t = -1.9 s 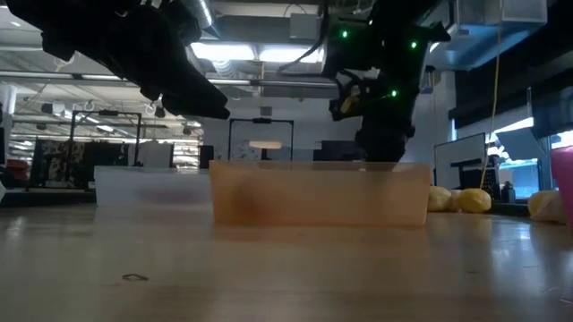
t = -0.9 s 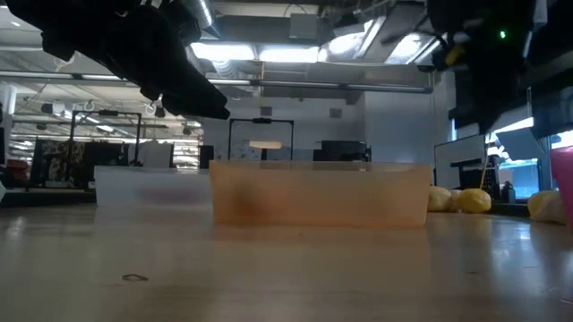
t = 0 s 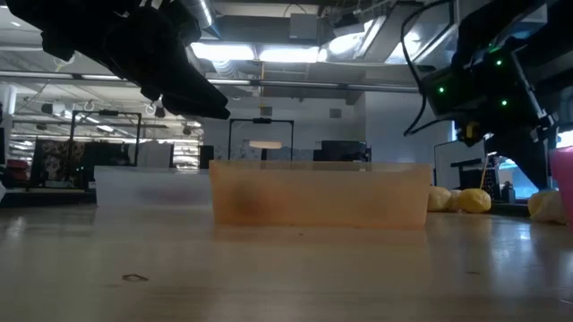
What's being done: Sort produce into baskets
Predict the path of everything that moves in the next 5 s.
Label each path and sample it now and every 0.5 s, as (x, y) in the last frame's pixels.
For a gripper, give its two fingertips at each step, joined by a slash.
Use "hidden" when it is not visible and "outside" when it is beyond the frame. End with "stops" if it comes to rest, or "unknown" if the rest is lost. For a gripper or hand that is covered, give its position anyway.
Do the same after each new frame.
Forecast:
yellow lemon: (546, 205) (526, 205) (517, 205) (517, 205) (501, 200) (412, 147) (367, 134) (367, 179) (362, 200) (360, 206) (360, 206)
robot's right gripper: (543, 187)/(551, 176) (545, 203)/(554, 193) (519, 208)/(528, 198) (507, 208)/(515, 199) (485, 198)/(488, 194) (390, 136)/(394, 138) (357, 127)/(359, 132) (370, 179)/(370, 182) (372, 183)/(371, 188) (386, 146)/(382, 156) (414, 130)/(412, 135)

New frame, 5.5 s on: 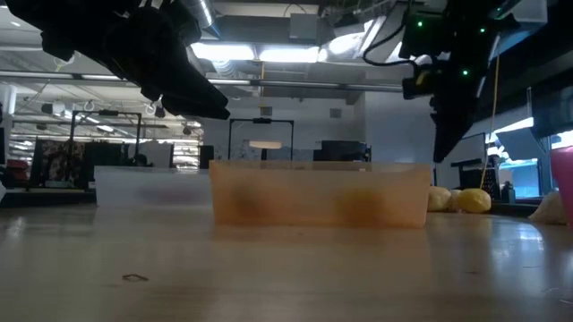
pale yellow lemon: (436, 199) (436, 199) (436, 199) (436, 199) (435, 199) (429, 193) (411, 177) (394, 164) (379, 162) (364, 160) (363, 169)
robot's right gripper: (434, 161)/(434, 156) (431, 157)/(431, 146) (441, 172)/(441, 161) (434, 188)/(432, 176) (432, 199)/(429, 186) (431, 201)/(428, 193) (426, 188)/(427, 182) (395, 160)/(397, 157) (366, 138)/(367, 137) (362, 133)/(361, 136) (378, 178)/(376, 177)

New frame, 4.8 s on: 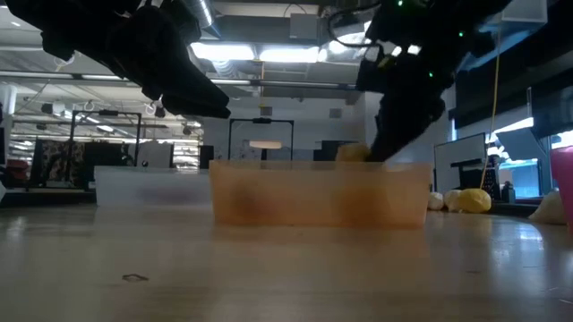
pale yellow lemon: (355, 159) (374, 183) (385, 197) hidden hidden hidden hidden hidden hidden hidden hidden
yellow lemon: (475, 200) (475, 200) (475, 200) (475, 200) (475, 200) (475, 200) (475, 200) (474, 199) (471, 194) (469, 190) (419, 157)
robot's right gripper: (367, 167)/(366, 167) (380, 182)/(379, 181) (379, 183)/(378, 181) (417, 140)/(414, 134) (445, 152)/(445, 143) (449, 164)/(455, 155) (461, 187)/(466, 176) (468, 204)/(469, 191) (471, 205)/(470, 196) (465, 195)/(464, 188) (410, 152)/(412, 148)

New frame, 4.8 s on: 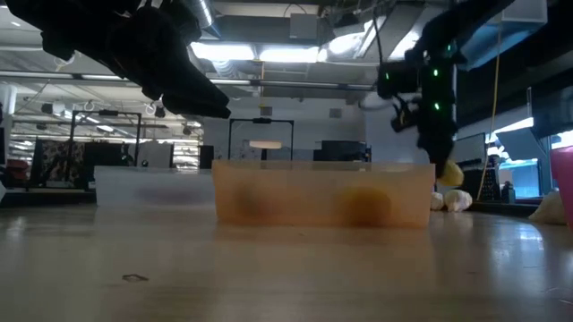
yellow lemon: (447, 173) (383, 140) (339, 131) (337, 176) (342, 198) (337, 199) (333, 201) stops
robot's right gripper: (433, 172)/(434, 166) (365, 129)/(368, 129) (331, 126)/(334, 127) (332, 173)/(333, 172) (335, 185)/(337, 183) (338, 172)/(340, 172) (380, 129)/(379, 130) (430, 124)/(429, 119) (492, 158)/(491, 154) (535, 192)/(541, 185) (544, 210)/(552, 198)

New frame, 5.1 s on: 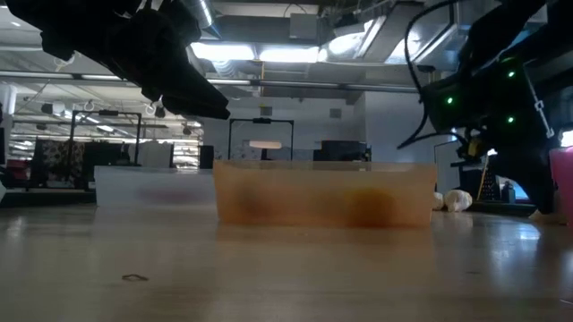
pointed beige garlic bulb: (553, 208) (537, 202) (521, 195) (494, 167) (467, 131) hidden hidden hidden hidden hidden hidden
robot's right gripper: (548, 213)/(555, 201) (559, 218)/(564, 208) (549, 216)/(551, 208) (479, 170)/(483, 168) (481, 115)/(482, 122) outside outside outside outside (495, 110)/(504, 110) (466, 145)/(483, 132)

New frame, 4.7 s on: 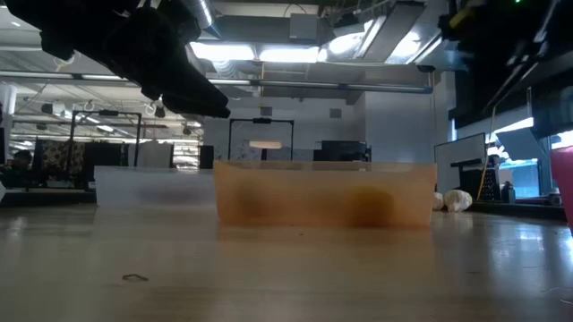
robot's right gripper: (471, 117)/(486, 110) (460, 163)/(479, 150) (451, 193)/(476, 183) (445, 201)/(472, 196) (449, 207)/(478, 204) (442, 212)/(471, 211) (449, 220)/(464, 219) (459, 220)/(460, 220) (463, 215)/(463, 215) (484, 200)/(484, 200) (460, 179)/(467, 179)

